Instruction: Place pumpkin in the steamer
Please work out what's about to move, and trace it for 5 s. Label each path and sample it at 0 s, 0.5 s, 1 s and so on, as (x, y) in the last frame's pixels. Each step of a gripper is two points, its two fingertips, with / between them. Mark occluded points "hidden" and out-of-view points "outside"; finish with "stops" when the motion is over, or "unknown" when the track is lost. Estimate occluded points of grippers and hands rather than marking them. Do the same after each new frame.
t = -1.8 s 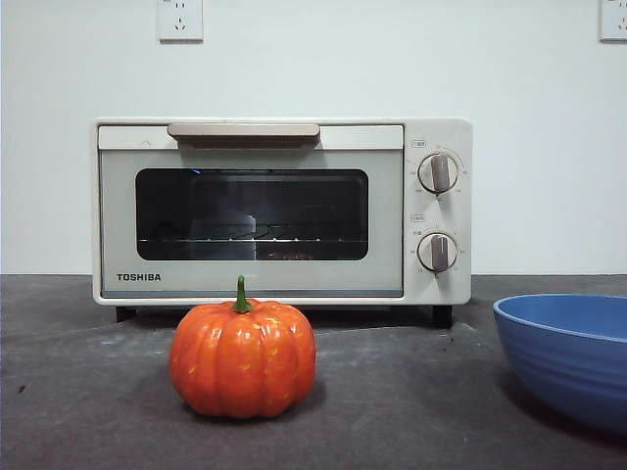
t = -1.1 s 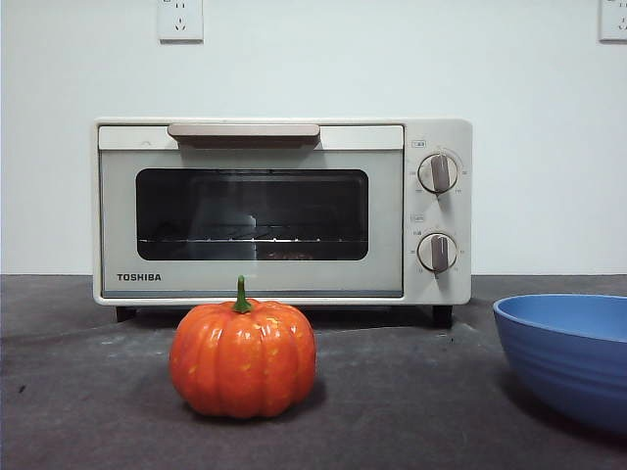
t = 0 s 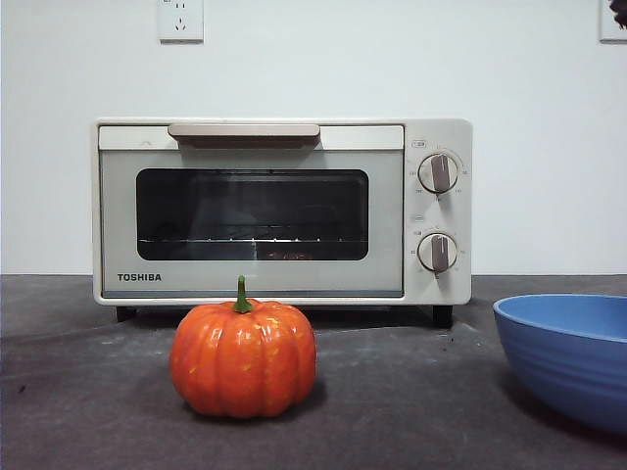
orange pumpkin: (242, 356) (242, 356) (242, 356) (242, 356) (242, 356) (243, 356) (249, 356) (378, 184) (521, 240) (597, 320) (609, 345)
right gripper: (614, 18)/(621, 26) (586, 42)/(593, 49) (533, 62)/(540, 69) (369, 90)/(393, 103) (199, 212)/(285, 232) (182, 348)/(282, 317) (187, 365)/(290, 322) (323, 182)/(417, 167) (462, 236)/(557, 219) (533, 322)/(622, 301) (526, 263)/(621, 262)

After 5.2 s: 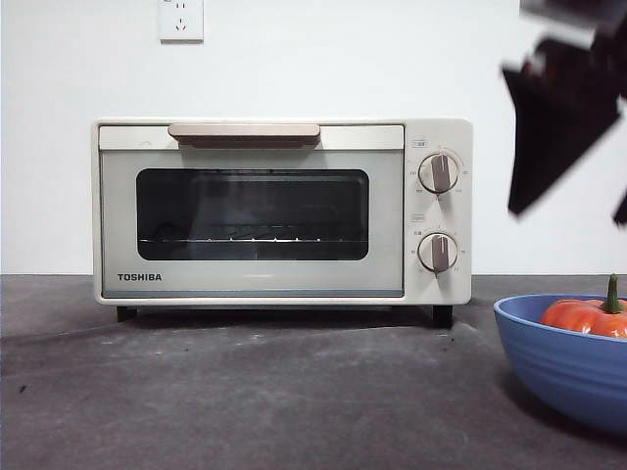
orange pumpkin: (609, 348) (609, 348) (609, 348) (609, 348) (609, 348) (609, 348) (609, 348) (609, 348) (609, 348) (596, 330) (497, 238)
blue bowl: (615, 363) (615, 363) (615, 363) (615, 363) (615, 363) (615, 363) (615, 363) (615, 363) (615, 363) (601, 344) (497, 247)
oven door with glass window: (251, 211) (251, 211) (251, 211) (249, 211) (236, 236) (232, 306) (231, 319) stops
left gripper: outside (162, 32)/(166, 26) (234, 111)/(239, 105) (253, 125)/(259, 121) (227, 208)/(235, 203) (205, 138)/(213, 133) (118, 42)/(125, 36) (55, 42)/(63, 34) (45, 47)/(54, 38) stops
right gripper: (515, 213)/(617, 223) (486, 71)/(584, 107) (486, 71)/(584, 107) (484, 70)/(582, 106) (489, 74)/(587, 110) (489, 75)/(585, 117) (552, 94)/(619, 136) (604, 158)/(625, 189) outside outside (584, 221)/(586, 226)

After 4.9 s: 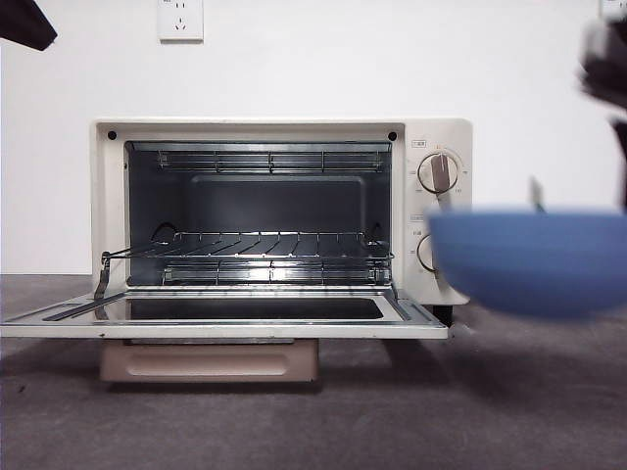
orange pumpkin: (539, 252) (332, 185) (275, 189) (282, 205) (282, 214) stops
blue bowl: (539, 261) (332, 190) (276, 192) (282, 209) (283, 217) stops
left gripper: (45, 47)/(54, 38) (45, 49)/(54, 40) (44, 50)/(53, 41) (38, 56)/(48, 46) (38, 56)/(48, 46) (38, 56)/(48, 46) (39, 55)/(48, 46) (39, 55)/(49, 45) (39, 55)/(49, 45) (36, 62)/(45, 52) (19, 98)/(26, 91)
right gripper: (625, 232)/(625, 237) (417, 178)/(424, 184) (346, 183)/(352, 189) (347, 197)/(353, 205) (336, 200)/(362, 215) (333, 161)/(367, 173) (339, 102)/(377, 112) (365, 26)/(403, 38) (399, 27)/(435, 48) (421, 78)/(454, 102) (411, 66)/(443, 90)

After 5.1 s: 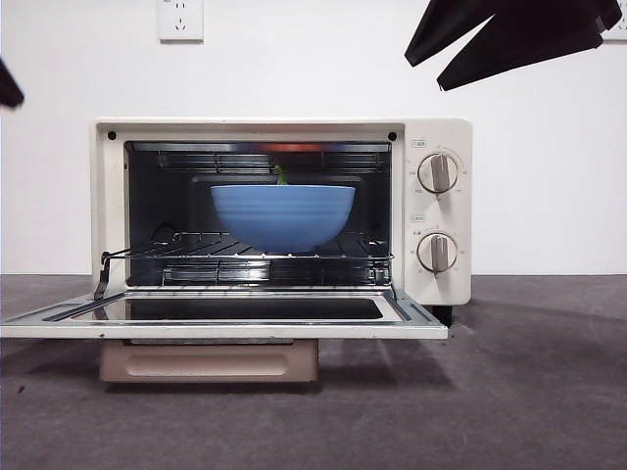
orange pumpkin: (282, 214) (282, 214) (282, 214) (285, 212) (290, 193) (291, 203) stops
blue bowl: (283, 217) (283, 217) (283, 217) (286, 214) (292, 197) (292, 206) stops
oven door with glass window: (231, 319) (231, 319) (231, 319) (234, 312) (243, 227) (252, 210) stops
left gripper: (16, 106)/(23, 99) (21, 254)/(29, 247) (36, 324)/(43, 317) (49, 334)/(56, 327) (93, 274)/(98, 267) (109, 228)/(112, 221) (82, 85)/(87, 78) outside outside outside outside
right gripper: (409, 64)/(441, 88) (407, 61)/(438, 86) (407, 61)/(438, 86) (407, 61)/(438, 86) (407, 61)/(438, 86) (407, 61)/(438, 86) (407, 61)/(438, 86) (407, 61)/(438, 86) (418, 68)/(432, 81) (421, 67)/(429, 76) (420, 67)/(428, 75)

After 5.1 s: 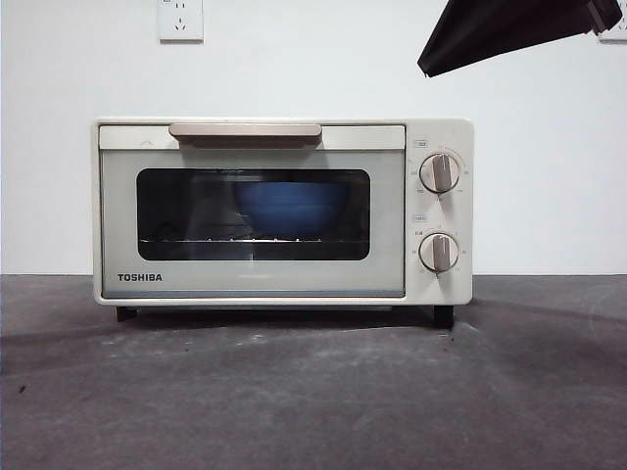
right gripper: (420, 67)/(428, 75) (420, 67)/(428, 75) (420, 67)/(428, 75) (420, 67)/(428, 75) (420, 67)/(428, 75) (443, 46)/(451, 54) outside outside outside outside outside

